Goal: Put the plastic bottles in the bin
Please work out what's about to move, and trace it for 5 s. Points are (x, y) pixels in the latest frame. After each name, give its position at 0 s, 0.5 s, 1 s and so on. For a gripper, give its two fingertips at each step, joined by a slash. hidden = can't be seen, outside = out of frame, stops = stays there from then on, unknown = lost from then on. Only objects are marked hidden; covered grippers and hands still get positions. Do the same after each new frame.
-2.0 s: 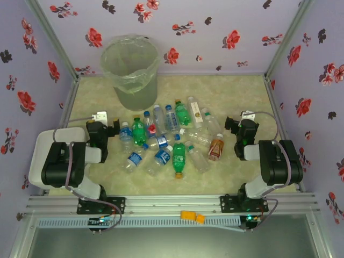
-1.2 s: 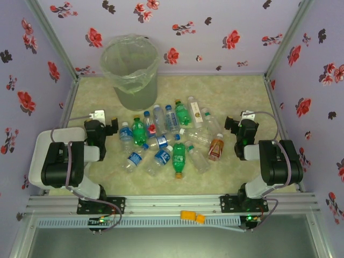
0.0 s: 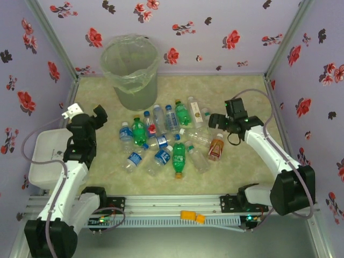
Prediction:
amber tea bottle with red label: (216, 148) (217, 148) (220, 149) (220, 137) (210, 120) (204, 119) (203, 118) (197, 114) (184, 106) (165, 89) (142, 68)
robot's left gripper: (78, 119)/(97, 108) (118, 124)/(135, 117) (135, 121)/(153, 117) (151, 120)/(167, 120) (182, 123)/(196, 131) (197, 121)/(209, 130) (199, 123)/(208, 130) (198, 121)/(206, 126) (181, 118)/(190, 121) (151, 76)/(163, 79) (122, 53)/(135, 53)
robot's right gripper: (214, 121)/(233, 125) (213, 146)/(228, 150) (214, 145)/(227, 150) (217, 138)/(226, 142) (206, 111)/(213, 116) (202, 114)/(208, 118) (201, 112)/(206, 117) (198, 109)/(206, 117) (203, 101)/(216, 109) (207, 104)/(222, 113) (204, 113)/(220, 120)

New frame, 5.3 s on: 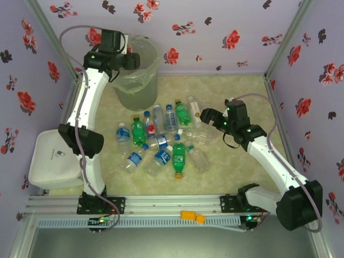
blue-label bottle with white cap: (124, 138) (124, 138) (124, 138) (124, 138) (124, 138) (124, 138) (124, 138) (121, 136) (118, 102) (116, 61) (124, 49)
robot's left gripper: (123, 60)/(135, 60) (115, 61)/(136, 62) (100, 76)/(123, 75) (100, 123)/(120, 116) (111, 137)/(128, 129) (117, 142)/(133, 136) (117, 142)/(129, 137) (118, 143)/(128, 139) (94, 106)/(105, 101) (99, 55)/(111, 52) (125, 49)/(135, 48)
robot's right gripper: (204, 115)/(219, 122) (199, 118)/(217, 123) (196, 121)/(214, 125) (193, 126)/(211, 129) (193, 127)/(209, 132) (194, 128)/(210, 133) (195, 130)/(211, 134) (194, 131)/(209, 136) (194, 130)/(210, 135) (195, 131)/(211, 137) (198, 132)/(215, 137)

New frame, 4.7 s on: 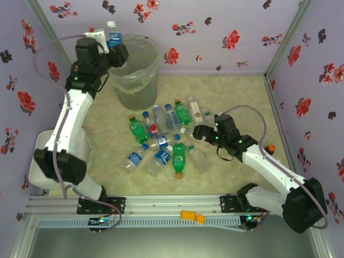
blue-label bottle with white cap: (115, 45) (129, 52) hidden hidden hidden hidden hidden hidden hidden hidden hidden
clear bottle with green neck band: (212, 123) (212, 123) (212, 123) (212, 123) (212, 123) (213, 123) (214, 122) (215, 121) (216, 106) (204, 107) (192, 108)
robot's left gripper: (114, 50)/(124, 48) (128, 52)/(138, 51) (121, 57)/(140, 55) (110, 67)/(132, 65) (131, 109)/(149, 106) (150, 117)/(167, 114) (158, 121)/(174, 118) (160, 124)/(176, 122) (168, 121)/(183, 123) (182, 123)/(195, 130) (181, 120)/(195, 127)
robot's right gripper: (197, 131)/(213, 137) (199, 132)/(216, 137) (201, 130)/(219, 134) (206, 113)/(221, 114) (207, 119)/(221, 119) (205, 123)/(218, 122) (207, 123)/(220, 123) (208, 123)/(218, 123) (210, 106)/(221, 107) (191, 105)/(199, 109) (185, 105)/(192, 110)

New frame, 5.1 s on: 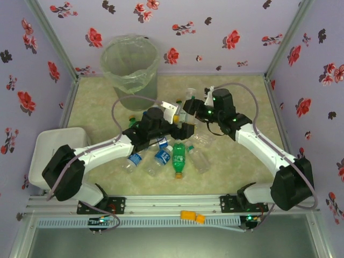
clear bottle with green neck band: (190, 108) (188, 108) (170, 111) (141, 70) (119, 40) (126, 51) hidden hidden hidden hidden hidden
robot's left gripper: (182, 119)/(195, 126) (185, 118)/(192, 122) (169, 121)/(177, 123) (142, 93)/(151, 94) (116, 47)/(127, 45) (126, 64)/(135, 62) (120, 60)/(137, 57) (108, 94)/(127, 92) (123, 138)/(139, 132) (127, 154)/(145, 151) (128, 159)/(144, 159)
robot's right gripper: (183, 106)/(190, 110) (183, 106)/(190, 110) (186, 102)/(200, 108) (189, 116)/(204, 122) (191, 120)/(207, 124) (195, 119)/(211, 124) (193, 121)/(210, 125) (190, 121)/(207, 125) (194, 121)/(211, 127) (191, 123)/(206, 131) (190, 122)/(204, 130)

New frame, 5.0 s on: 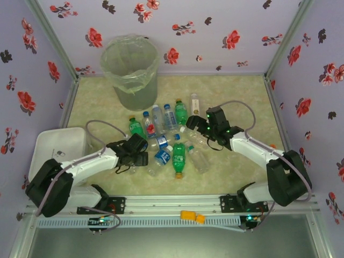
blue-label bottle with blue cap: (136, 159) (138, 159) (138, 132) (139, 104) (130, 61) (125, 49) (126, 55) hidden hidden hidden hidden
robot's left gripper: (128, 159)/(144, 159) (131, 159)/(141, 159) (129, 145)/(139, 145) (134, 105)/(144, 106) (120, 54)/(131, 54) (120, 49)/(129, 48) (120, 57)/(134, 54) (115, 50)/(131, 46) (123, 98)/(139, 97) (139, 133)/(153, 129) (158, 133)/(174, 132)
robot's right gripper: (190, 122)/(205, 130) (192, 121)/(207, 128) (196, 122)/(212, 128) (200, 124)/(215, 130) (197, 125)/(212, 131) (198, 124)/(212, 130) (199, 126)/(214, 132) (199, 122)/(216, 127) (192, 110)/(209, 112) (189, 108)/(204, 109) (193, 108)/(200, 109)

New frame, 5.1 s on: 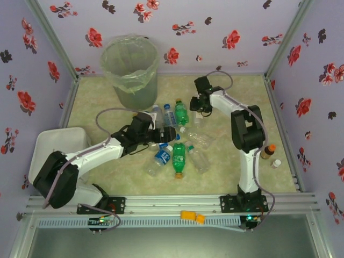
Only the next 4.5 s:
tall clear bottle with cream label: (198, 111) (196, 111) (192, 111) (188, 113) (191, 111) (193, 109) (185, 102) (157, 59) (138, 45) (133, 50)
robot's left gripper: (159, 134)/(175, 132) (162, 126)/(178, 127) (177, 126)/(192, 132) (183, 124)/(196, 128) (187, 125)/(198, 128) (189, 124)/(196, 125) (184, 119)/(191, 120) (156, 76)/(165, 77) (129, 46)/(138, 47) (126, 63)/(137, 62)
robot's right gripper: (194, 108)/(202, 109) (197, 103)/(205, 105) (188, 110)/(195, 112) (185, 114)/(192, 117) (188, 113)/(194, 115) (188, 109)/(197, 113) (197, 98)/(211, 104) (199, 119)/(214, 123) (203, 120)/(220, 124) (205, 122)/(222, 126)

